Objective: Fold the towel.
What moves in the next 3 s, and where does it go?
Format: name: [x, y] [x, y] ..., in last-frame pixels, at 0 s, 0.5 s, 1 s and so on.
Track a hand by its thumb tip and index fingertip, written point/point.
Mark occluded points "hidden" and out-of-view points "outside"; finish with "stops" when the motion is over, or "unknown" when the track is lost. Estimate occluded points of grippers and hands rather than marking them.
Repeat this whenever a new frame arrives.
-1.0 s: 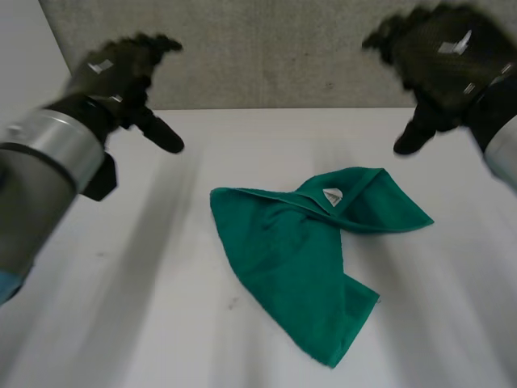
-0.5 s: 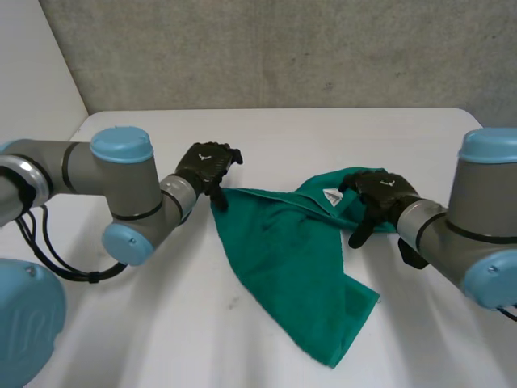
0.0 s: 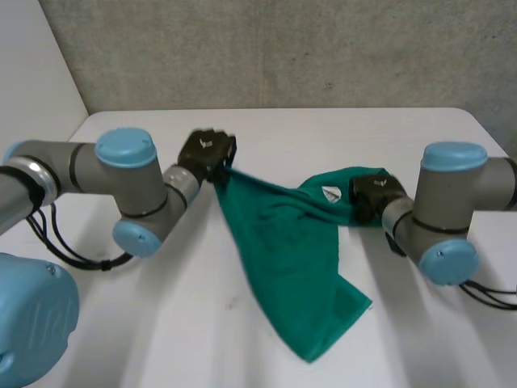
green towel: [301, 242] [279, 32] [279, 190] [295, 185] [311, 179] [327, 174] [287, 238]
left robot hand: [224, 181]/[229, 166] [157, 16]/[163, 2] [186, 245]/[191, 222] [187, 237]/[188, 210] [188, 229]/[184, 199] [189, 221]/[180, 187] [111, 233]/[118, 215]
right robot hand: [360, 219]/[354, 201] outside [372, 235]/[360, 215] [375, 181]/[365, 162] [378, 127]/[371, 109] [381, 73]/[376, 57] [388, 250]/[368, 224]

